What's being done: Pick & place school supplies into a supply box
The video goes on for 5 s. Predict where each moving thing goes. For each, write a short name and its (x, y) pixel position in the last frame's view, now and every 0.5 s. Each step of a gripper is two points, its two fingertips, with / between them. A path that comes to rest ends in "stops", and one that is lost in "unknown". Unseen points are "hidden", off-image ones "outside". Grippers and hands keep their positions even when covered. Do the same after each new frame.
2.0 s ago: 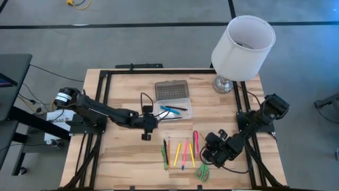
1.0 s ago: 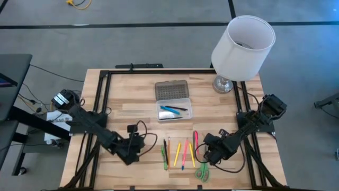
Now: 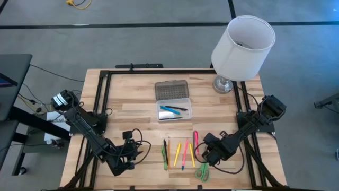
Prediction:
yellow wooden pencil: (206, 143) (206, 143) (206, 143) (206, 143) (207, 141) (208, 137) (204, 131) (193, 120) (182, 110) (177, 107) (174, 107)
robot's right gripper: (213, 148)/(214, 147) (211, 143)/(211, 143) (210, 142)/(211, 142) (210, 141)/(210, 141) (210, 137)/(210, 137) (210, 137)/(210, 137) (208, 132)/(208, 132) (190, 116)/(190, 116) (177, 103)/(177, 103) (175, 105)/(175, 105) (176, 107)/(177, 106)

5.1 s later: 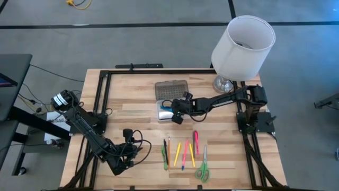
green pen: (164, 158) (164, 158) (164, 158) (164, 158) (164, 158) (164, 157) (163, 157) (162, 157) (158, 157) (151, 156) (145, 154)
robot's left gripper: (142, 142)/(142, 147) (145, 142)/(145, 148) (161, 158)/(159, 163) (166, 158)/(163, 163) (166, 157)/(163, 161) (166, 155)/(163, 160) (163, 154)/(161, 158) (160, 156)/(159, 157) (155, 157)/(154, 159) (144, 155)/(143, 157) (141, 154)/(141, 156)
robot's right gripper: (176, 107)/(177, 105) (176, 116)/(176, 114) (183, 137)/(183, 135) (190, 147)/(191, 145) stops

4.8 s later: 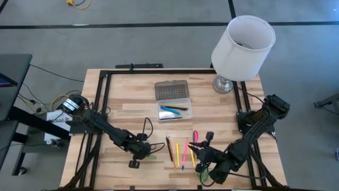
green pen: (146, 154) (144, 154) (142, 148) (148, 140) (162, 119) (170, 108) (170, 107) (171, 112) (172, 117) stops
robot's left gripper: (142, 154)/(142, 155) (141, 153)/(141, 154) (142, 147)/(142, 148) (148, 137)/(148, 138) (161, 120)/(161, 122) (170, 106)/(171, 107) (171, 104)/(172, 105) (171, 103)/(172, 106) (166, 119)/(166, 123) (152, 139)/(152, 142) (152, 140)/(152, 143)
robot's right gripper: (189, 145)/(189, 143) (189, 145)/(189, 143) (189, 145)/(189, 143) (188, 145)/(189, 143) (186, 142)/(186, 140) (187, 143)/(187, 141) (187, 144)/(187, 142) (187, 144)/(187, 142) (187, 145)/(188, 143) (194, 140)/(195, 138) (196, 140)/(198, 139)

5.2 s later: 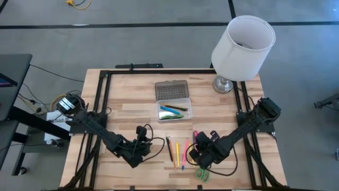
pink highlighter: (197, 143) (197, 143) (197, 143) (197, 143) (197, 143) (197, 142) hidden hidden hidden hidden (193, 124)
robot's left gripper: (152, 140)/(152, 143) (152, 140)/(152, 143) (152, 141)/(152, 144) (152, 142)/(152, 145) (152, 143)/(151, 146) (152, 143)/(151, 146) (152, 143)/(151, 146) (150, 141)/(150, 144) (150, 135)/(150, 138) stops
robot's right gripper: (197, 143)/(198, 141) (197, 144)/(198, 142) (196, 144)/(198, 141) (196, 143)/(199, 140) (196, 143)/(199, 140) (198, 141)/(201, 139) (198, 138)/(201, 136) (199, 135)/(199, 135) (199, 133)/(199, 133) (200, 132)/(200, 131) (195, 129)/(195, 128)

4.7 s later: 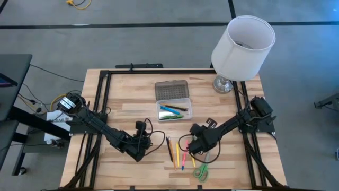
pink highlighter: hidden (193, 124) (182, 109) (177, 106) (176, 109) stops
robot's left gripper: (150, 134)/(150, 137) (149, 130)/(149, 133) (149, 127)/(149, 130) (145, 126)/(145, 129) (145, 126)/(145, 129) (156, 135)/(156, 138) (167, 147)/(166, 149) (171, 152)/(169, 154) (171, 152)/(169, 154) (171, 151)/(169, 153) (171, 150)/(170, 152)
robot's right gripper: (201, 130)/(201, 130) (190, 123)/(191, 123) (178, 107)/(178, 106) (176, 105)/(177, 104) (175, 108)/(176, 104) (174, 123)/(175, 118) (187, 139)/(188, 134) (195, 149)/(196, 145) (193, 146)/(194, 142) stops

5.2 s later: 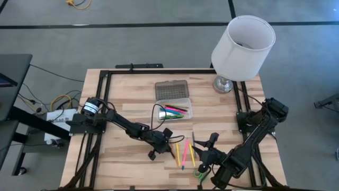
black pen: (168, 147) (167, 147) (165, 147) (164, 147) (164, 147) (164, 147) (164, 147) (163, 145) (160, 140) (157, 135) (157, 132)
robot's left gripper: (170, 149)/(169, 151) (166, 149)/(165, 150) (159, 145)/(158, 147) (160, 146)/(159, 148) (162, 146)/(160, 149) (164, 146)/(162, 150) (163, 146)/(162, 149) (160, 145)/(160, 146) (159, 141)/(159, 141) (156, 134)/(156, 135) (157, 132)/(157, 133)

